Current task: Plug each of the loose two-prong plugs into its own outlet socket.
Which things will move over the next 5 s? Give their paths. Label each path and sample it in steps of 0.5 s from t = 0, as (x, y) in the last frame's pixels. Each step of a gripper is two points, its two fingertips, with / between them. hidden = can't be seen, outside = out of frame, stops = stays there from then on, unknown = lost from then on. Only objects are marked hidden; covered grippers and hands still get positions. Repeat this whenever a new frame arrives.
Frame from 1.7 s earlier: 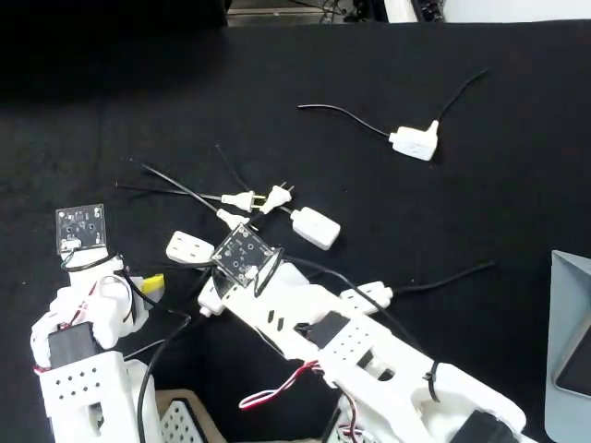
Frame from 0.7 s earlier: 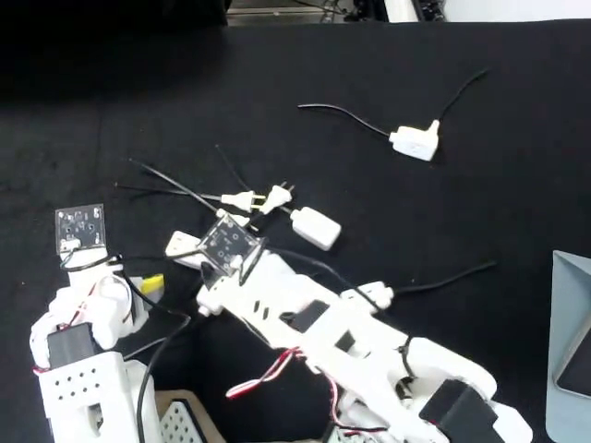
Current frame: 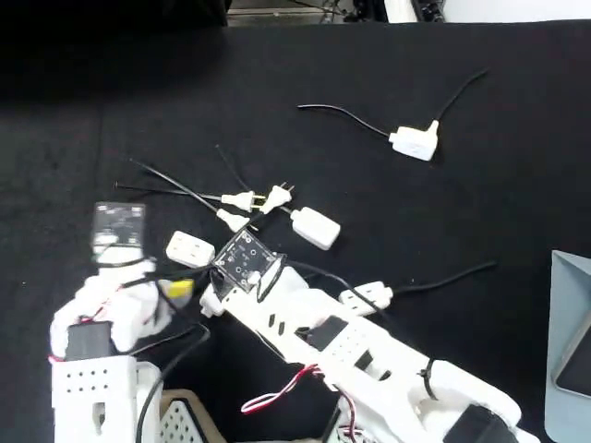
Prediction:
white outlet socket with black cord: (219, 293) (219, 293) (219, 293) (219, 294) (218, 295) (220, 282) (235, 234) (281, 144) (296, 134) (311, 125) (323, 117)
white two-prong plug with black cord: hidden hidden hidden hidden hidden hidden hidden (300, 133) (315, 123) (329, 113) (341, 105)
left gripper: (192, 281)/(157, 276) (208, 268)/(173, 263) (223, 266)/(190, 257) (223, 270)/(192, 259) (197, 256)/(161, 255) (171, 246)/(133, 254) (162, 243)/(124, 254) stops
right gripper: (222, 289)/(233, 272) (223, 289)/(234, 272) (225, 289)/(236, 272) (224, 288)/(235, 272) (220, 285)/(231, 269) (221, 273)/(232, 256) (241, 231)/(255, 217) (290, 150)/(308, 140) (280, 173)/(299, 159) (269, 195)/(290, 179) (261, 212)/(282, 194)

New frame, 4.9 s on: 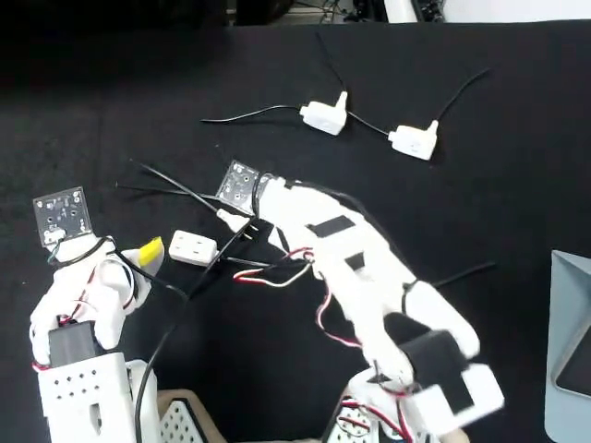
white two-prong plug with black cord: (235, 221) (235, 221) (235, 221) (235, 221) (235, 221) hidden hidden (235, 219) (249, 231) (273, 252) (287, 265)
right gripper: (261, 213)/(283, 194) (259, 210)/(279, 192) (256, 206)/(276, 191) (254, 202)/(272, 189) (240, 214)/(261, 196) (229, 226)/(249, 207) (226, 232)/(242, 217) (228, 229)/(243, 216) (243, 238)/(258, 226) (267, 259)/(281, 247) (280, 271)/(295, 259)

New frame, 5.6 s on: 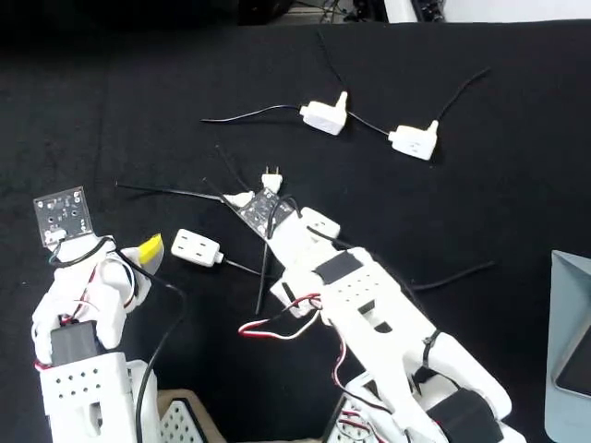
left gripper: (161, 234)/(123, 250) (161, 234)/(123, 250) (161, 234)/(123, 250) (161, 234)/(123, 250) (161, 234)/(123, 250) (161, 234)/(123, 250) (161, 234)/(123, 250) (161, 234)/(123, 250) (161, 234)/(123, 250) (163, 235)/(125, 250) (173, 238)/(135, 248)
right gripper: (280, 269)/(295, 257) (282, 265)/(297, 253) (280, 259)/(296, 247) (279, 254)/(295, 242) (279, 254)/(295, 242) (279, 255)/(295, 243) (283, 253)/(298, 240) (283, 250)/(299, 238) (283, 247)/(299, 236) (263, 251)/(279, 239) (236, 257)/(253, 244)

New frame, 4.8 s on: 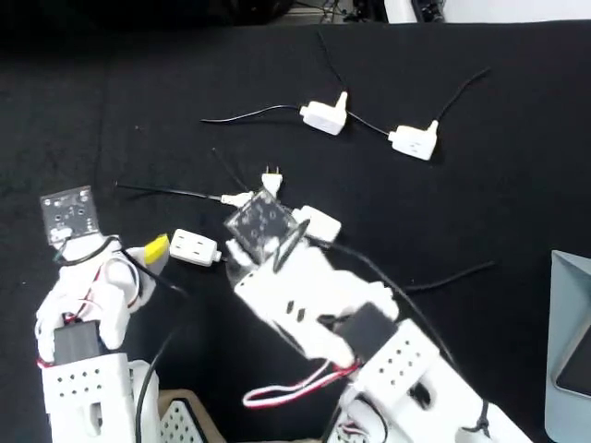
white outlet socket with black cord: (194, 248) (194, 248) (194, 248) (194, 248) (194, 248) (195, 250) (198, 254) (200, 258) (201, 259) (201, 259) (199, 250)
white two-prong plug with black cord: (238, 251) (249, 247) (260, 244) (274, 237) (279, 236) (281, 236) (285, 234) (288, 232) stops
left gripper: (167, 235)/(128, 249) (182, 243)/(144, 247) (197, 251)/(160, 246) (200, 274)/(181, 240) (191, 269)/(185, 231) (203, 275)/(195, 238) (217, 289)/(203, 252) (230, 303)/(211, 267) (222, 304)/(207, 263) (213, 280)/(205, 245) (206, 269)/(199, 235)
right gripper: (232, 258)/(248, 246) (242, 254)/(259, 242) (252, 251)/(270, 239) (266, 244)/(284, 233) (271, 243)/(288, 232) (273, 242)/(291, 231) (277, 240)/(294, 229) (280, 239)/(298, 228) stops

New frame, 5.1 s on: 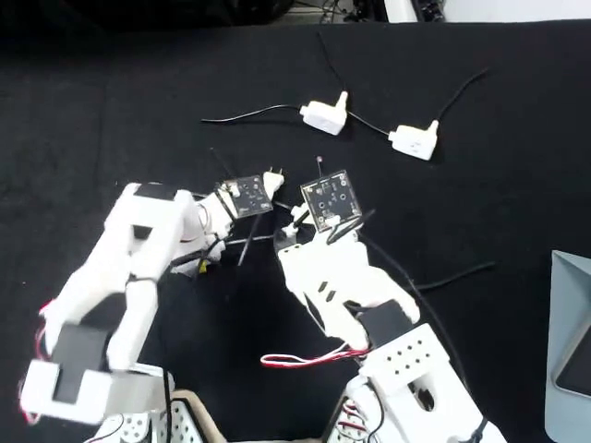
white outlet socket with black cord: (199, 247) hidden hidden hidden (221, 285) (221, 285) (221, 285) (221, 285) (222, 286) (223, 287) (224, 279)
white two-prong plug with black cord: (290, 232) (290, 232) (290, 232) (286, 240) (280, 254) (260, 262) (236, 269) (213, 276) (211, 282) (215, 286) (219, 275)
left gripper: (204, 268)/(198, 234) (209, 257)/(196, 226) (220, 283)/(204, 255) (219, 290)/(198, 267) (209, 273)/(179, 255) (199, 272)/(166, 259) (189, 275)/(155, 266) (179, 278)/(144, 274) (178, 281)/(142, 276) (179, 284)/(143, 278) (180, 286)/(144, 280)
right gripper: (282, 238)/(299, 227) (282, 238)/(299, 227) (282, 238)/(299, 227) (278, 247)/(295, 235) (273, 261)/(289, 248) (253, 270)/(269, 257) (229, 278)/(245, 264) (206, 286)/(221, 271) (204, 291)/(219, 276) (207, 294)/(222, 279) (209, 287)/(225, 271)

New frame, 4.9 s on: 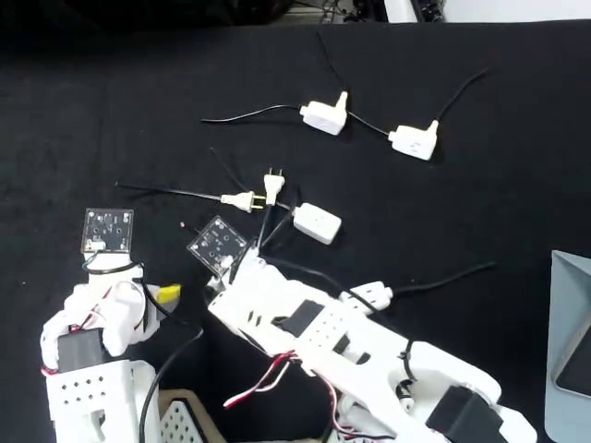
white outlet socket with black cord: (223, 287) (227, 245) (231, 203) (289, 179) (347, 155) (359, 152) (361, 155) (362, 158) stops
white two-prong plug with black cord: (216, 285) (232, 232) (248, 179) hidden hidden hidden hidden (344, 153) (341, 152) (334, 156) (335, 158)
white two-prong plug with black cord: (273, 186) hidden hidden hidden (250, 178) (250, 178) (250, 178) (250, 178) hidden hidden hidden
white two-prong plug with black cord: (241, 200) hidden hidden hidden (241, 200) (241, 200) (241, 200) (241, 200) (239, 202) (237, 207) (224, 221)
right gripper: (209, 294)/(223, 279) (211, 257)/(229, 240) (214, 220)/(235, 200) (273, 190)/(293, 176) (331, 160)/(351, 152) (311, 169)/(331, 159) (271, 188)/(291, 173) (233, 203)/(254, 184) (227, 210)/(245, 192) (229, 212)/(242, 198) (216, 228)/(229, 214)

